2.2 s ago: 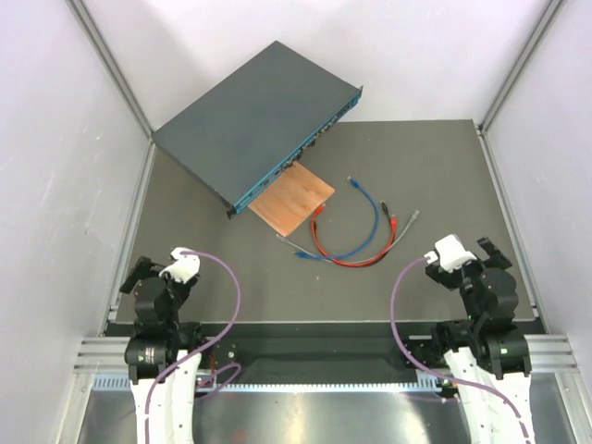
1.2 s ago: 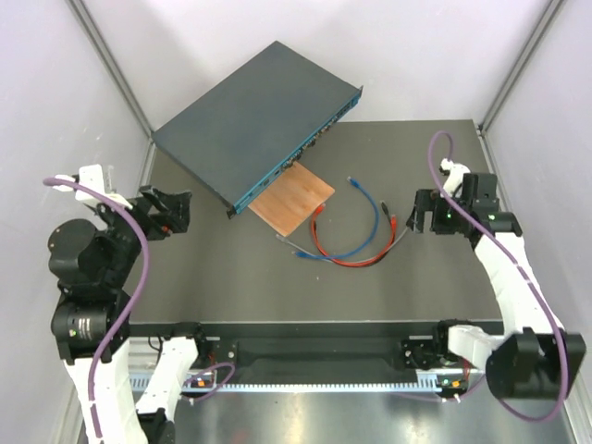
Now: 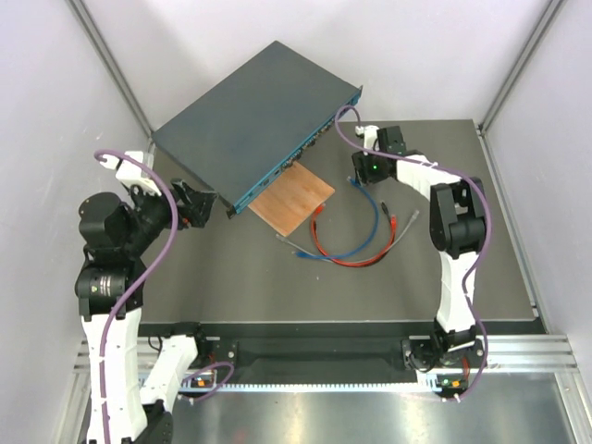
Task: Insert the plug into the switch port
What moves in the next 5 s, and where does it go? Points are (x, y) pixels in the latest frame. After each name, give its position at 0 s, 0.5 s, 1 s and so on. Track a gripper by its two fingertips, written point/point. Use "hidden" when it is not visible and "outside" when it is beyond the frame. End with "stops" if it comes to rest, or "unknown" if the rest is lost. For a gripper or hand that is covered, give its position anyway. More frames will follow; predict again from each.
blue ethernet cable: (352, 227) (352, 227) (353, 233) (356, 242) (360, 245) (364, 241) (368, 235) (372, 237) (374, 236) (365, 238) (356, 244)
robot's left gripper: (183, 190)/(214, 192) (182, 189)/(213, 190) (181, 189)/(213, 189) (181, 170)/(214, 178) (211, 145)/(235, 166) (311, 176)/(318, 196) (331, 182)/(342, 192) (342, 193)/(352, 200) (353, 204)/(355, 206) (349, 212)/(350, 213) (338, 215)/(339, 217)
robot's right gripper: (356, 183)/(370, 177) (355, 187)/(367, 180) (360, 185)/(360, 185) (380, 195)/(380, 195) (371, 180)/(371, 180) (352, 203)/(352, 202) (363, 187)/(363, 186) (364, 197)/(365, 196) (359, 204)/(359, 203) (360, 223)/(364, 201) (374, 243)/(385, 201)

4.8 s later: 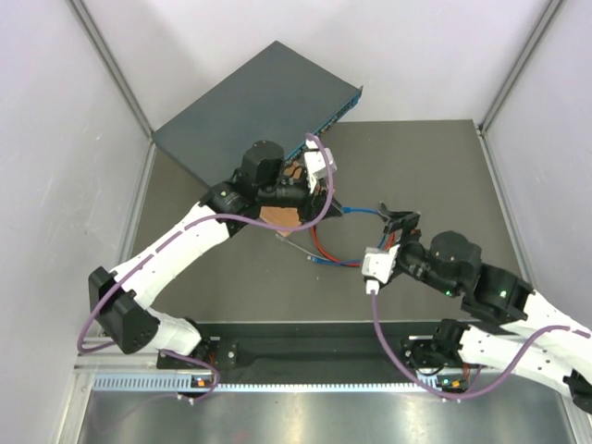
blue ethernet cable: (359, 240) (353, 248) (350, 250) (350, 252) (350, 253) (350, 250) (363, 221) (386, 171) (397, 140) (384, 145) (380, 146)
robot's left gripper: (342, 210)/(342, 212) (334, 227)/(334, 229) (334, 229)/(334, 231) (335, 230)/(335, 233) (335, 231)/(335, 234) (335, 231)/(335, 233) (316, 183)/(325, 200) (288, 127)/(303, 136) (275, 129)/(293, 133) (269, 133)/(288, 138) (268, 132)/(287, 137)
robot's right gripper: (369, 246)/(378, 210) (364, 242)/(372, 203) (360, 242)/(365, 214) (347, 231)/(348, 219) (347, 237)/(347, 229) (347, 234)/(347, 231) (362, 196)/(362, 195) (391, 115)/(392, 114) (383, 122)/(383, 122) (368, 128)/(368, 128) (372, 117)/(372, 117)

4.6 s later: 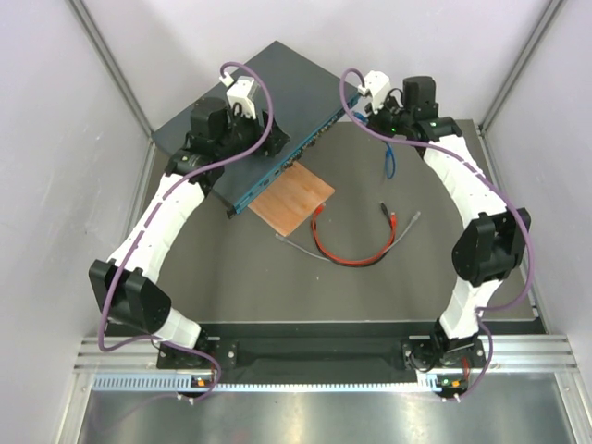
robot's right gripper: (368, 126)/(368, 125) (372, 117)/(373, 116) (365, 123)/(366, 122) (363, 123)/(364, 122) (363, 122)/(363, 122) (362, 121)/(363, 121) (361, 120)/(362, 119) (360, 118)/(361, 117) (360, 120)/(361, 119) (358, 116)/(359, 116) (345, 119)/(355, 108)

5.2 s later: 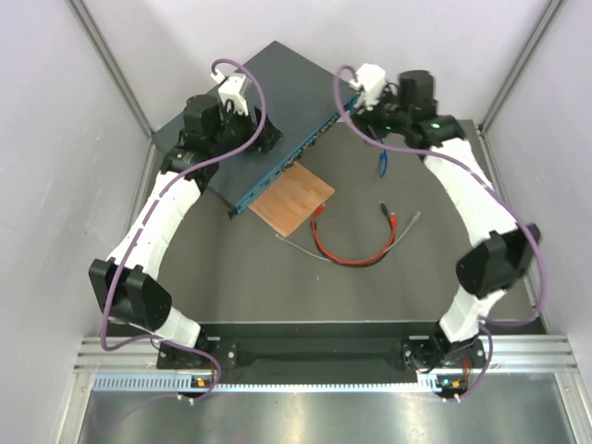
grey ethernet cable: (352, 245) (352, 245) (352, 245) (352, 245) (361, 240) (377, 229) (376, 227) (373, 227) (374, 222) (393, 201) (406, 186)
robot's left gripper: (261, 130)/(281, 134) (260, 135)/(280, 141) (261, 136)/(280, 142) (261, 136)/(280, 142) (262, 136)/(281, 142) (267, 134)/(285, 142) (293, 125)/(305, 140) (336, 158)/(343, 171) (340, 168)/(347, 176) (338, 156)/(344, 159) (351, 175)/(355, 174)
robot's right gripper: (355, 128)/(371, 111) (395, 201)/(408, 194) (420, 217)/(434, 218) (406, 226)/(411, 228) (409, 204)/(410, 204) (414, 186)/(414, 185) (383, 182)/(383, 181) (367, 189)/(367, 188) (371, 184)/(371, 183) (410, 156)/(410, 156) (392, 173)/(393, 172)

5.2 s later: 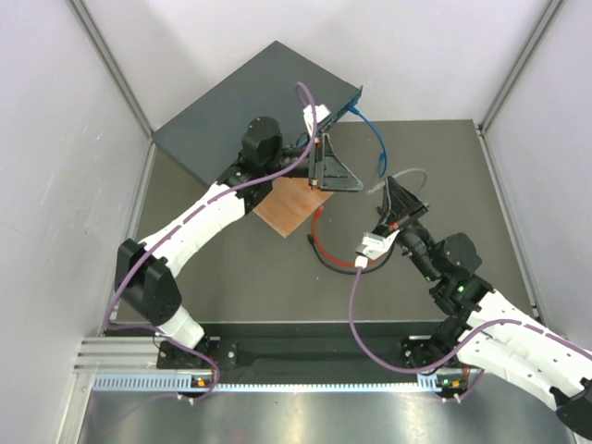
grey ethernet cable: (405, 184) (400, 183) (399, 185) (398, 186) (396, 190) (388, 213) (385, 230) (388, 231) (388, 231) (400, 213) (403, 187)
robot's left gripper: (359, 188)/(363, 185) (368, 197)/(371, 194) (369, 196)/(371, 194) (370, 201)/(371, 200) (363, 200)/(363, 200) (351, 221)/(351, 221) (341, 229)/(341, 230) (342, 231)/(341, 231) (341, 231)/(341, 231) (339, 205)/(340, 227) (319, 164)/(330, 180)
robot's right gripper: (387, 177)/(388, 177) (387, 178)/(387, 178) (382, 183)/(382, 183) (381, 184)/(381, 183) (378, 208)/(386, 179) (375, 237)/(382, 213) (363, 243)/(367, 228) (352, 235)/(354, 226) (354, 230)/(355, 228) (374, 207)/(375, 206) (373, 172)/(374, 171)

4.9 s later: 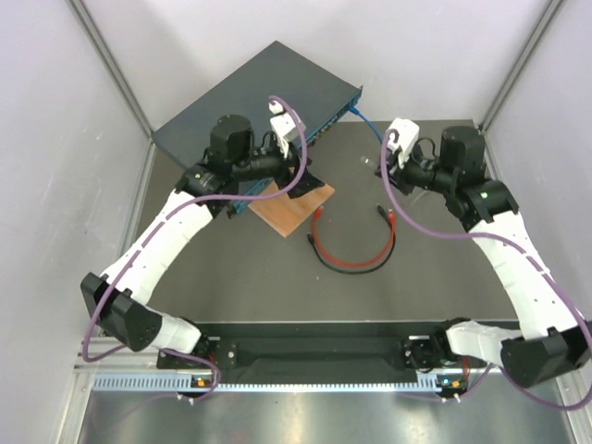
grey ethernet cable: (405, 184) (398, 194) (396, 197) (396, 199) (399, 203) (406, 210) (409, 208) (407, 202) (401, 179) (397, 173) (395, 170)
robot's left gripper: (313, 163)/(325, 182) (338, 169)/(349, 172) (347, 168)/(357, 169) (352, 176)/(361, 178) (355, 180)/(355, 180) (353, 174)/(353, 174) (354, 175)/(354, 175) (354, 174)/(354, 174) (319, 135)/(327, 132) (285, 120)/(301, 124) (278, 129)/(295, 135)
robot's right gripper: (377, 171)/(378, 169) (366, 184)/(367, 183) (362, 190)/(363, 188) (362, 189)/(363, 188) (356, 195)/(360, 186) (362, 202)/(367, 187) (356, 186)/(359, 179) (359, 184)/(359, 182) (365, 159)/(365, 159) (364, 138)/(365, 137) (360, 128)/(361, 127)

